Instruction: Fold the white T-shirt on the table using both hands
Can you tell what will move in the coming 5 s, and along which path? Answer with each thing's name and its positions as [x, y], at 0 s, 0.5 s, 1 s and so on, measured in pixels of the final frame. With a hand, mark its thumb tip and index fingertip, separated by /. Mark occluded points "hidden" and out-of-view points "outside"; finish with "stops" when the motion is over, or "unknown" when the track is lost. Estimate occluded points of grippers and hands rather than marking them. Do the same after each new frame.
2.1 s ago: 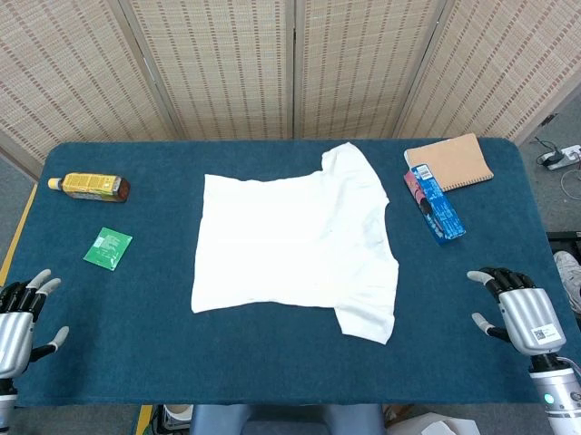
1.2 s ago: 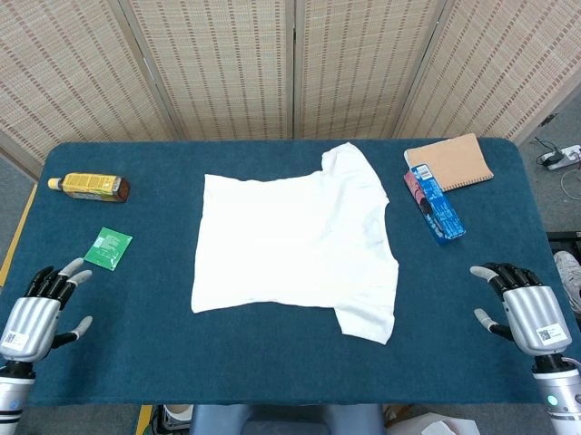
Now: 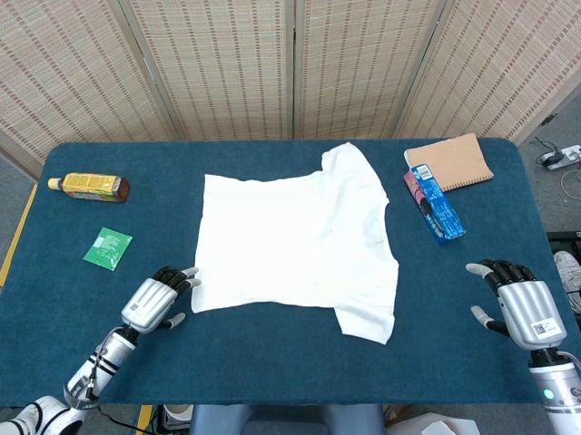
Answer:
left hand: [184, 314]/[201, 282] [191, 314]/[206, 283] [197, 314]/[213, 284] [197, 308]/[208, 278] [200, 300]/[209, 276] [201, 296]/[210, 279] [202, 296]/[211, 281] [202, 296]/[211, 282] [201, 296]/[210, 282] [198, 293]/[205, 282] [193, 291]/[199, 282]
right hand: [472, 307]/[467, 266] [474, 307]/[468, 266] [477, 308]/[473, 267] [479, 309]/[475, 268] [467, 309]/[459, 269] [442, 311]/[430, 273] [411, 317]/[396, 291] [396, 319]/[378, 294] [391, 317]/[370, 293] [385, 317]/[367, 296] [378, 317]/[362, 301]

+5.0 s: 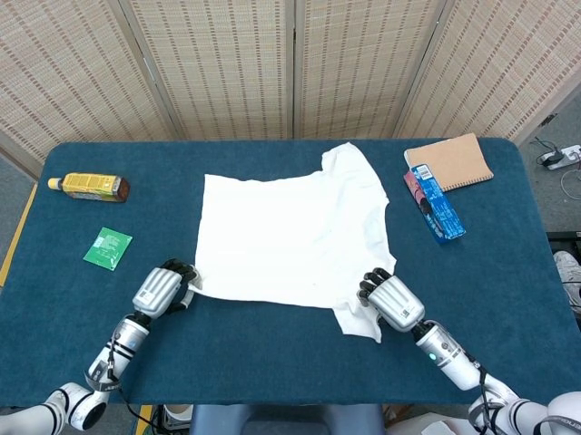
white T-shirt: [300, 242] [291, 246] [281, 263] [277, 287] [277, 307] [276, 318] [276, 319] [280, 308] [280, 302] [279, 298] [279, 295]
left hand: [192, 291]/[199, 282] [172, 292]/[179, 283] [155, 311]/[163, 302] [135, 336]/[145, 327] [129, 357]/[141, 348] [125, 370]/[137, 361] [125, 369]/[136, 361] [134, 345]/[141, 338] [149, 318]/[155, 311] [158, 295]/[164, 289] [163, 283]/[168, 276]
right hand: [378, 317]/[361, 302] [369, 324]/[351, 308] [377, 340]/[359, 323] [396, 362]/[378, 344] [407, 386]/[389, 367] [413, 399]/[395, 379] [415, 396]/[398, 376] [410, 373]/[395, 353] [398, 347]/[387, 329] [387, 326]/[377, 308] [382, 311]/[372, 292]

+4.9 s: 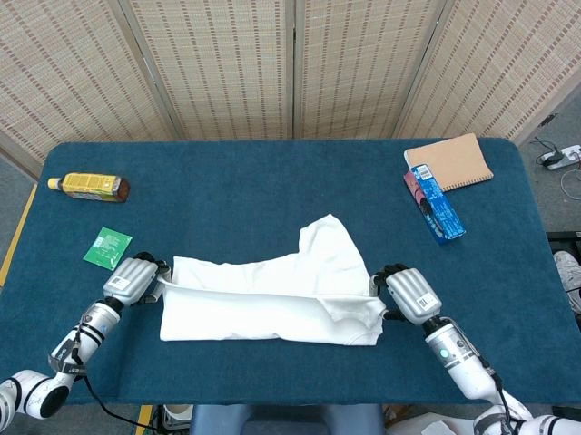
left hand: [163, 285]/[167, 278] [165, 275]/[170, 269] [166, 269]/[172, 261] [166, 264]/[171, 255] [166, 259]/[171, 244] [166, 258]/[175, 224] [161, 257]/[168, 221] [156, 257]/[163, 220] [154, 257]/[160, 219] [152, 257]/[154, 215] [147, 258]/[147, 214]
right hand: [383, 313]/[373, 295] [379, 303]/[370, 285] [377, 295]/[369, 276] [376, 289]/[369, 270] [371, 281]/[364, 262] [361, 273]/[354, 253] [357, 266]/[350, 247] [355, 257]/[347, 239] [354, 255]/[346, 237] [353, 256]/[343, 230] [356, 260]/[335, 209]

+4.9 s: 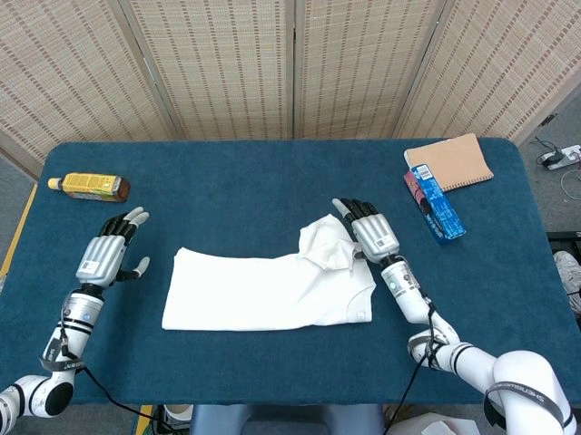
left hand: [148, 257]/[148, 214] [145, 260]/[143, 215] [145, 262]/[143, 217] [144, 261]/[142, 217] [140, 260]/[138, 215] [137, 260]/[134, 215] [133, 260]/[130, 216] [132, 263]/[131, 221] [134, 271]/[140, 236] [135, 275]/[145, 243] [135, 279]/[144, 246]
right hand: [354, 256]/[333, 200] [364, 276]/[341, 245] [367, 277]/[346, 253] [361, 274]/[343, 251] [353, 255]/[345, 240] [349, 241]/[345, 230] [347, 236]/[340, 218] [346, 244]/[329, 203] [372, 274]/[358, 248] [390, 303]/[374, 285] [385, 323]/[369, 304]

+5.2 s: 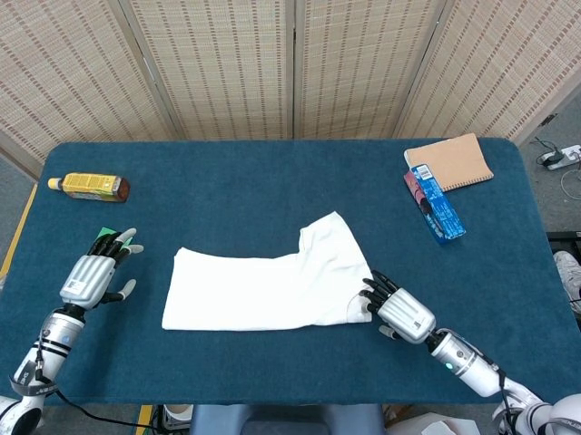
left hand: [134, 280]/[143, 248] [133, 280]/[141, 247] [133, 280]/[141, 247] [134, 281]/[142, 247] [132, 278]/[140, 243] [127, 272]/[135, 239] [139, 279]/[154, 252] [159, 286]/[180, 257] [170, 290]/[193, 264] stops
right hand: [379, 328]/[364, 309] [369, 324]/[357, 308] [368, 320]/[359, 309] [375, 320]/[369, 310] [388, 318]/[373, 298] [398, 312]/[367, 268] [410, 290]/[386, 241] [415, 290]/[393, 238] [419, 290]/[399, 237] [421, 289]/[403, 237] [423, 290]/[406, 236]

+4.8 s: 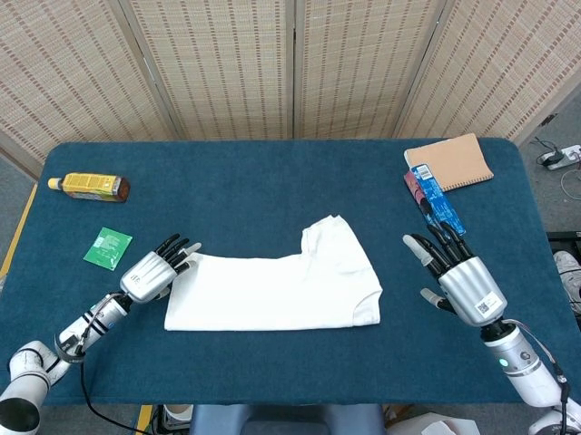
white T-shirt: [280, 286] [280, 286] [281, 286] [282, 286] [285, 286] [293, 286] [308, 285] [318, 284] [319, 284] [299, 283] [259, 274]
left hand: [172, 288]/[195, 264] [177, 290]/[198, 266] [180, 289]/[199, 271] [185, 288]/[197, 277] [195, 292]/[207, 279] [213, 290]/[224, 279] [246, 286]/[256, 275] [279, 284]/[287, 272] [271, 277]/[280, 264] [218, 275]/[228, 256] [152, 269]/[164, 249]
right hand: [421, 290]/[404, 237] [425, 289]/[409, 235] [426, 288]/[411, 235] [429, 287]/[415, 234] [434, 283]/[422, 230] [442, 280]/[434, 228] [454, 278]/[450, 225] [461, 277]/[460, 223] [462, 279]/[461, 225] [457, 282]/[455, 228] [448, 281]/[442, 228]

